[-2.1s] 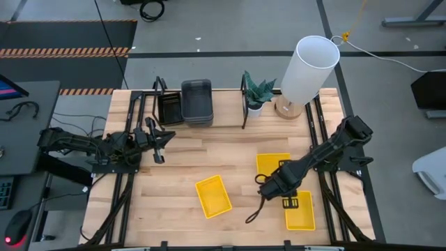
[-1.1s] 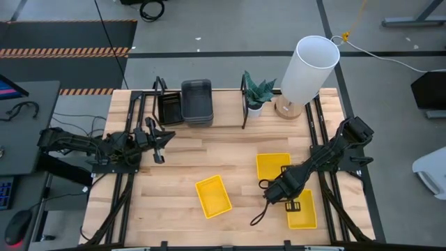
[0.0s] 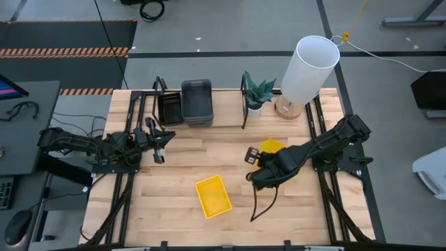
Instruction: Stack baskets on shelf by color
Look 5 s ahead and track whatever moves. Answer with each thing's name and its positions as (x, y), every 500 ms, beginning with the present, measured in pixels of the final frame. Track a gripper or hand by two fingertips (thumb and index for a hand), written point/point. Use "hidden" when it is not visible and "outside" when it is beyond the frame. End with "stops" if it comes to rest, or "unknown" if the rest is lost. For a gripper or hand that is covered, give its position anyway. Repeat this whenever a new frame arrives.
yellow plastic basket: (213, 197) (213, 197) (213, 197) (213, 197) (213, 197) (213, 197) (213, 197) (212, 196) (225, 190) (248, 181) (283, 169)
robot's right gripper: (262, 159)/(262, 159) (262, 165)/(261, 165) (263, 170)/(260, 169) (239, 178)/(237, 175) (213, 171)/(212, 168) (206, 184)/(204, 176) (209, 185)/(207, 178) (213, 179)/(213, 178) (221, 171)/(221, 171) (243, 162)/(243, 162) (273, 156)/(273, 156)

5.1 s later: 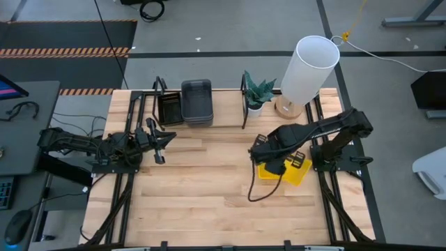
yellow plastic basket: (276, 166) (276, 166) (276, 175) (274, 181) stops
yellow plastic basket: (276, 167) (276, 167) (276, 175) (274, 181) stops
yellow plastic basket: (290, 166) (280, 162) (278, 172) (275, 180) stops
robot's right gripper: (275, 155)/(275, 155) (264, 157)/(264, 157) (266, 168)/(266, 168) (259, 174)/(255, 173) (261, 172)/(255, 169) (264, 170)/(261, 163) (270, 167)/(270, 164) (269, 171)/(269, 171) (267, 173)/(266, 171) (264, 172)/(262, 164) (261, 184)/(255, 179)

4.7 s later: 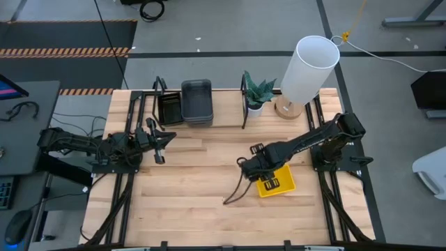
yellow plastic basket: (275, 181) (275, 181) (275, 181) (275, 181) (273, 181) (269, 180) (265, 178) (264, 178) (263, 178) (262, 177) (256, 173)
yellow plastic basket: (275, 181) (275, 181) (275, 181) (275, 181) (273, 181) (269, 180) (265, 178) (264, 178) (263, 178) (262, 177) (256, 173)
yellow plastic basket: (275, 180) (275, 180) (275, 180) (275, 180) (273, 180) (269, 179) (265, 178) (264, 178) (263, 177) (262, 176) (256, 172)
robot's right gripper: (262, 175)/(259, 167) (262, 186)/(255, 182) (269, 176)/(264, 172) (274, 171)/(272, 163) (270, 173)/(269, 168) (262, 176)/(259, 175) (254, 178)/(250, 175) (247, 186)/(246, 181) (253, 198)/(255, 187) (259, 200)/(260, 190) (264, 191)/(263, 191)

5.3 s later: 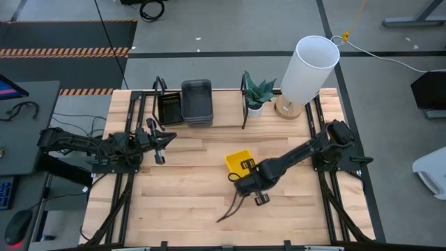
yellow plastic basket: (243, 169) (232, 145) (227, 130) (227, 116) (227, 109) stops
yellow plastic basket: (243, 169) (232, 145) (227, 130) (227, 117) (227, 110) stops
yellow plastic basket: (243, 168) (232, 144) (227, 129) (227, 116) (227, 109) stops
robot's right gripper: (250, 186)/(250, 185) (236, 163)/(236, 163) (230, 147)/(230, 146) (229, 134)/(229, 134) (228, 127)/(228, 126) (229, 126)/(229, 124) (229, 127)/(229, 122) (228, 125)/(229, 120) (227, 125)/(228, 118) (234, 122)/(236, 112) (249, 132)/(251, 122)

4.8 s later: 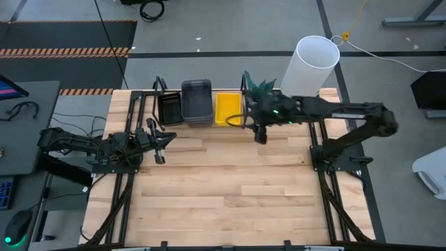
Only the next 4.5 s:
human hand: outside outside outside outside outside outside outside outside (0, 240)/(5, 225) (1, 229)/(11, 213)
robot's right gripper: (243, 127)/(245, 117) (257, 143)/(258, 133) (266, 150)/(265, 141) (266, 151)/(266, 143) (265, 145)/(266, 138) (265, 141)/(267, 134) stops

